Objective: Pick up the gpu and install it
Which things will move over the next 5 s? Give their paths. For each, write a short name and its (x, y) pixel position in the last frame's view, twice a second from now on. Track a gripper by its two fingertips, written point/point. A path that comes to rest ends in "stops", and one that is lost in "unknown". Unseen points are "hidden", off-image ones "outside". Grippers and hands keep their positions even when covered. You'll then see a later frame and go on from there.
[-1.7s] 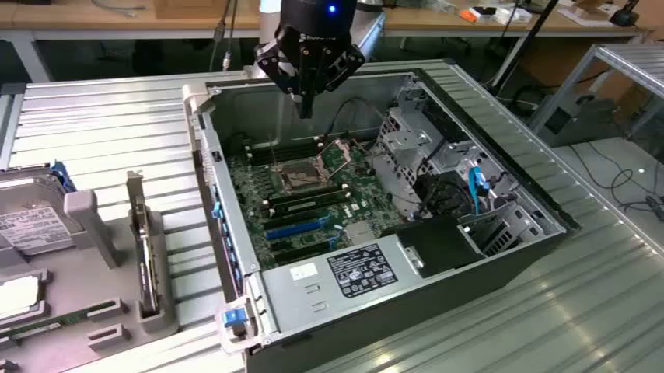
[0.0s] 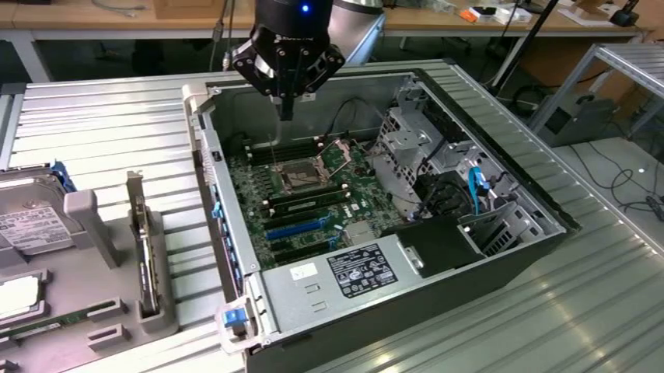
gripper: (284, 115)/(284, 115) (281, 116)/(281, 116) (279, 116)/(279, 116) (277, 116)/(277, 116) (275, 116)/(274, 116) (273, 117)/(273, 117) (270, 117)/(270, 117) (267, 117)/(267, 117) (264, 118)/(264, 118) (261, 118)/(261, 118) (258, 118)/(258, 118)

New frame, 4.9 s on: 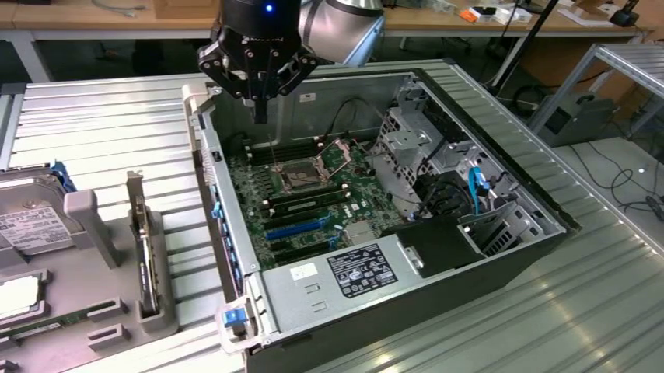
gripper: (259, 118)/(259, 118) (255, 119)/(254, 119) (251, 119)/(251, 119) (247, 120)/(246, 120) (242, 120)/(242, 120) (237, 121)/(237, 121) (234, 121)/(234, 121) (231, 122)/(230, 122) (227, 122)/(227, 122) (223, 123)/(222, 123) (218, 123)/(217, 123)

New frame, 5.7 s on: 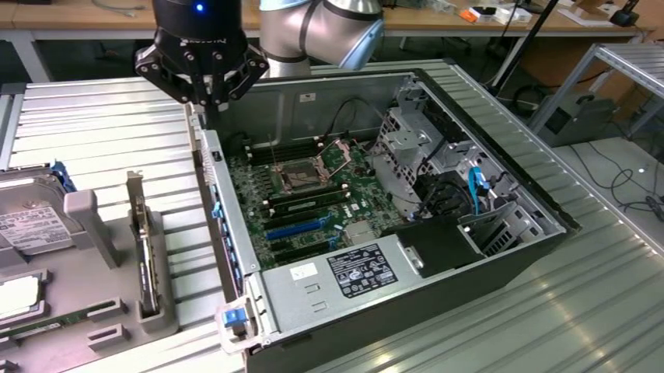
gripper: (212, 124)/(212, 124) (205, 125)/(204, 125) (200, 125)/(200, 125) (192, 126)/(192, 126) (185, 127)/(184, 127) (175, 128)/(175, 128) (162, 130)/(162, 130) (162, 139)/(161, 139) (164, 151)/(163, 151) (165, 160)/(165, 160) (167, 170)/(166, 170)

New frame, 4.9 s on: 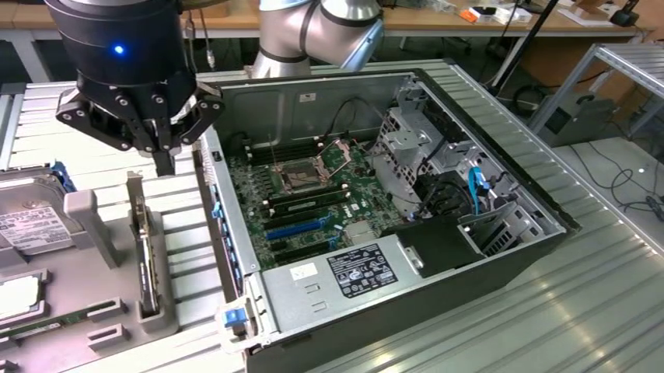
gripper: (167, 168)/(166, 169) (168, 177)/(167, 177) (170, 186)/(169, 186) (171, 196)/(171, 196) (173, 205)/(172, 205) (174, 210)/(173, 210) (174, 210)/(173, 210) (174, 210)/(173, 210) (185, 208)/(161, 212) (188, 209)/(157, 213) (184, 214)/(153, 218)

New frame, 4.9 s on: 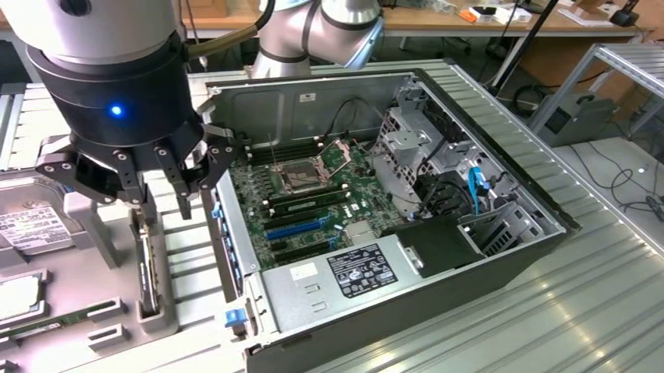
gripper: (184, 212)/(154, 217) (181, 217)/(152, 222) (180, 216)/(151, 221) (179, 218)/(150, 223) (179, 220)/(150, 224) (179, 221)/(150, 226) (178, 223)/(149, 227) (178, 224)/(149, 229) (177, 226)/(148, 231) stops

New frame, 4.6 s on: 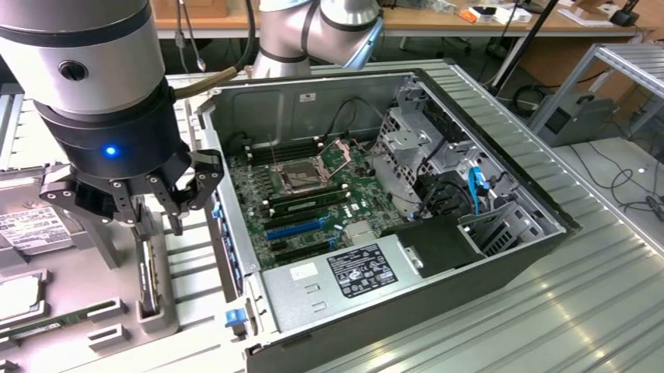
gripper: (176, 228)/(148, 233) (176, 229)/(148, 234) (176, 231)/(148, 236) (175, 232)/(147, 237) (174, 234)/(147, 238) (173, 235)/(145, 240) (172, 237)/(144, 242) (170, 238)/(142, 242) (167, 239)/(140, 244) stops

